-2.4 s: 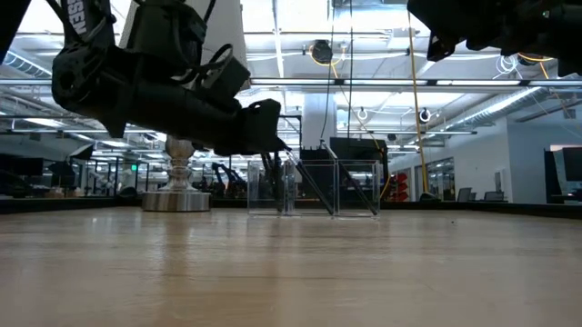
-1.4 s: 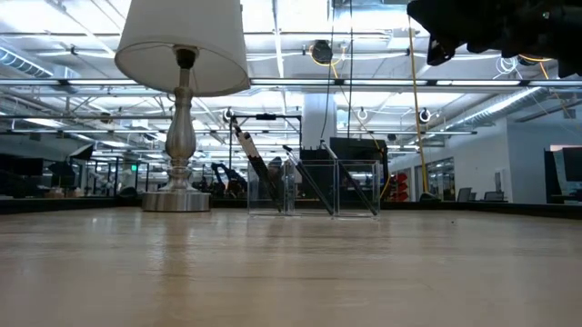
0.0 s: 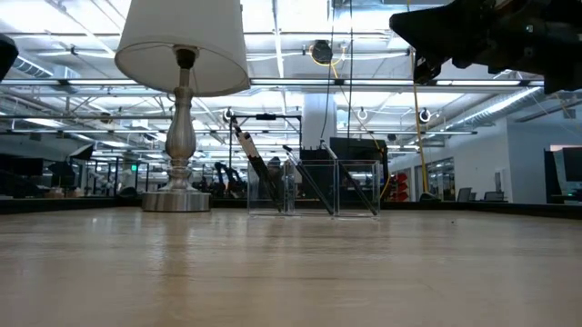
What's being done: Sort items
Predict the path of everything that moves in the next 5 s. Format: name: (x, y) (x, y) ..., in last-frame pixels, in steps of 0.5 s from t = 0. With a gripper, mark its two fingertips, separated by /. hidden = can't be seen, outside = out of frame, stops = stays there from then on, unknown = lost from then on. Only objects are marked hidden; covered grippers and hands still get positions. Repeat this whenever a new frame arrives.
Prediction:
slim black makeup brush with silver ferrule: hidden hidden hidden hidden hidden (21, 268) (36, 263) stops
robot's left gripper: outside outside outside outside outside (142, 274)/(140, 274) outside outside outside outside (74, 7)/(74, 7)
robot's right gripper: (390, 15)/(390, 15) (391, 6)/(391, 6) (395, 0)/(395, 0) outside (422, 14)/(422, 14) (421, 14)/(421, 14) (425, 32)/(425, 32) (436, 23)/(436, 23) (332, 27)/(332, 27) (248, 11)/(248, 11) outside

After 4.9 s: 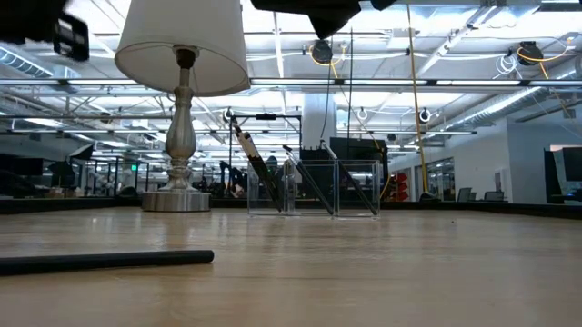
slim black makeup brush with silver ferrule: (36, 263) (36, 263) (36, 263) (36, 263) (36, 263) (36, 264) (36, 266) (107, 263) (222, 263) (287, 260) (307, 257)
robot's left gripper: outside (67, 44)/(67, 44) (77, 59)/(77, 59) stops
robot's right gripper: outside (225, 46)/(225, 46) (175, 66)/(175, 66) (85, 160)/(85, 160) (55, 154)/(79, 152) (85, 254)/(106, 229) (118, 294)/(125, 283) outside outside (355, 236)/(350, 236) (151, 122)/(171, 142)

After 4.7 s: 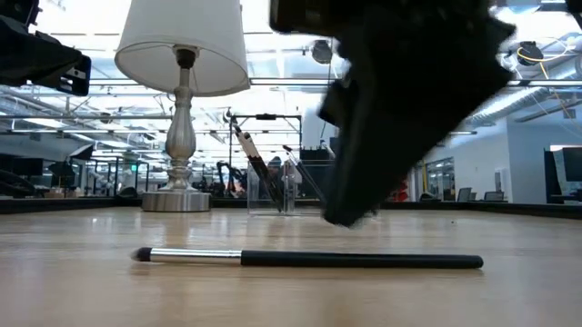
slim black makeup brush with silver ferrule: (307, 259) (307, 255) (306, 252) (296, 158) (304, 61) (341, 0) (359, 4) (329, 17) (317, 50) (305, 84) (299, 113)
robot's left gripper: (78, 60)/(73, 58) (78, 60)/(73, 58) (79, 62)/(73, 61) (79, 63)/(73, 61) (79, 63)/(73, 61) (78, 62)/(73, 61) (80, 63)/(74, 61) (87, 56)/(82, 54) (102, 56)/(98, 54) (102, 55)/(98, 53) (103, 46)/(100, 44)
robot's right gripper: (336, 226)/(329, 227) (193, 253)/(208, 243) (295, 321)/(294, 306) outside (221, 49)/(221, 49) outside outside outside (281, 30)/(281, 30) (290, 64)/(290, 64) (290, 90)/(290, 90)

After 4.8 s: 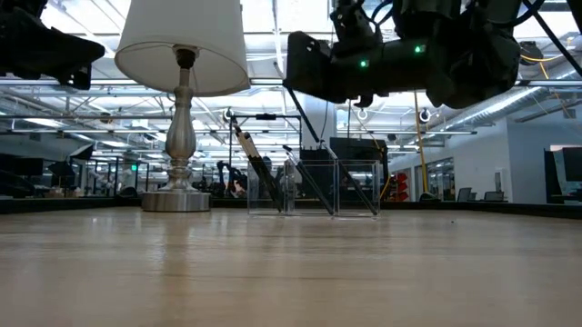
slim black makeup brush with silver ferrule: (297, 104) (301, 128) (304, 152) (305, 169) (306, 174) (306, 175) stops
robot's left gripper: (102, 52)/(99, 51) (104, 42)/(100, 40) (103, 42)/(100, 40) (102, 41)/(99, 39) (102, 41)/(98, 39) (102, 41)/(98, 39) (102, 41)/(98, 39) (102, 41)/(98, 39) (119, 47)/(117, 46) (125, 32)/(125, 31) (141, 75)/(141, 74)
robot's right gripper: (289, 80)/(289, 80) (293, 118)/(293, 118) (294, 129)/(294, 129) (298, 143)/(299, 143) (299, 151)/(299, 151) (298, 150)/(300, 151) (294, 150)/(298, 151) (291, 95)/(297, 96) outside (454, 28)/(454, 28) (454, 37)/(454, 37)

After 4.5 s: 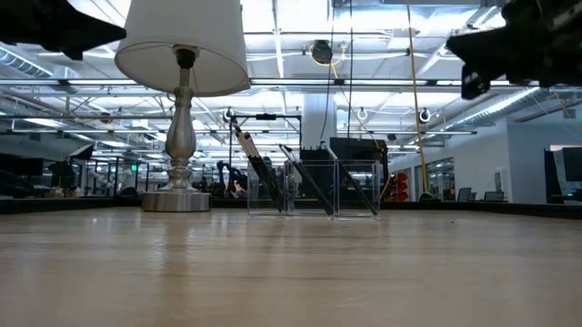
robot's left gripper: (125, 32)/(125, 31) (141, 75)/(141, 74) (143, 67)/(143, 67) (132, 66)/(132, 66) (126, 81)/(126, 81) (127, 83)/(127, 83) (116, 90)/(110, 88) (130, 106)/(128, 106) (132, 102)/(130, 102) stops
robot's right gripper: (454, 28)/(454, 28) (454, 37)/(454, 37) (458, 37)/(458, 37) (466, 48)/(466, 48) (461, 66)/(461, 66) (459, 72)/(459, 72) stops

